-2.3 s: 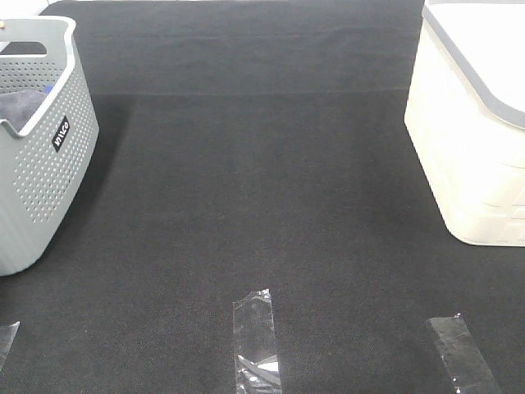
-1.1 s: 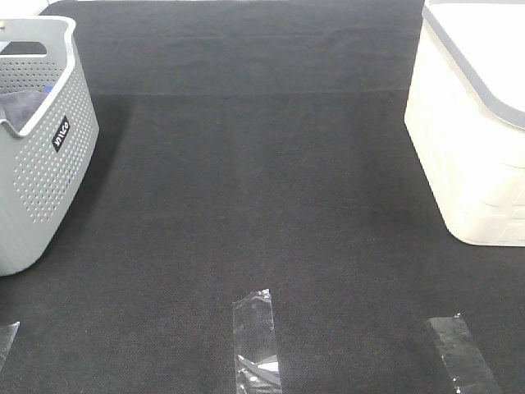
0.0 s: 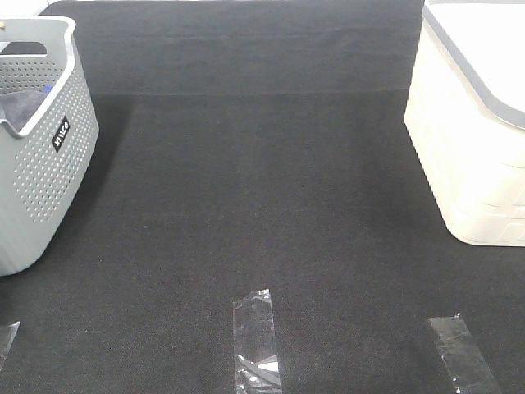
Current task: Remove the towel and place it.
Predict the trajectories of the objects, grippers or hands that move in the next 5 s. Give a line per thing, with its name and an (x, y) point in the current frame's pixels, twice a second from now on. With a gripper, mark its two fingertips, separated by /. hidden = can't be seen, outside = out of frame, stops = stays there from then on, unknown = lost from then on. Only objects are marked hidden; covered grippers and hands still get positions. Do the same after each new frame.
grey-purple towel: (16, 110) (16, 110) (16, 110) (16, 110) (16, 110) (16, 105) (21, 79) (51, 49) (92, 48) (132, 48) (137, 49)
right gripper: outside outside outside outside outside outside outside outside outside (358, 112)/(395, 62) (311, 99)/(343, 50)

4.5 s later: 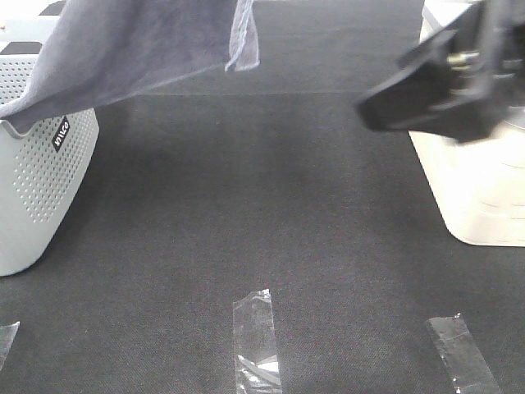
grey-purple towel: (131, 48) (136, 49) (141, 50) (145, 51) (147, 49) (158, 48) (164, 52) (165, 59) stops
right gripper: (361, 113)/(399, 62) (314, 100)/(346, 51) (268, 86)/(293, 39) (238, 76)/(260, 31) (264, 52)/(275, 20) (292, 34)/(299, 14) (299, 33)/(306, 14) (299, 38)/(307, 16) (295, 48)/(308, 19) (273, 54)/(285, 16) (265, 60)/(276, 27)

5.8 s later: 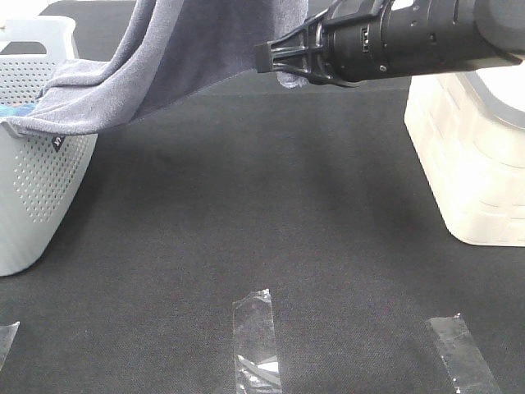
grey-purple towel: (168, 62) (180, 88) (201, 107) (255, 81) (246, 111) (275, 114) (295, 94) (270, 92) (269, 92) (265, 85) (242, 67)
right gripper: (271, 61)/(277, 51) (279, 78)/(284, 70) (335, 66)/(333, 57) (422, 24)/(419, 16) outside outside outside outside outside outside outside

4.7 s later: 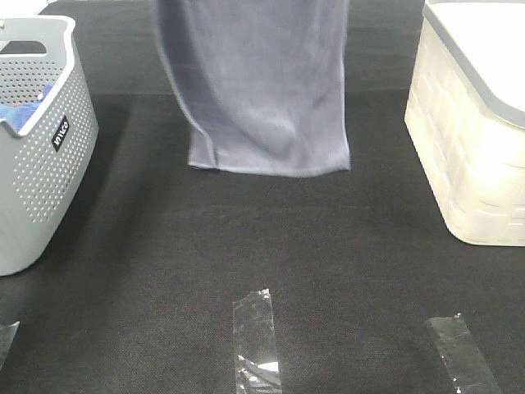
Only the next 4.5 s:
grey-purple towel: (262, 80) (230, 58) (276, 71) (279, 77) (278, 121) (275, 163) (274, 211) (291, 267) (293, 277) (287, 277)
left gripper: outside outside outside outside outside (122, 198)/(132, 198) (119, 276)/(130, 275) outside outside outside
right gripper: outside outside outside outside outside (389, 158)/(381, 153) (438, 270)/(428, 265) (474, 371)/(463, 366) outside outside

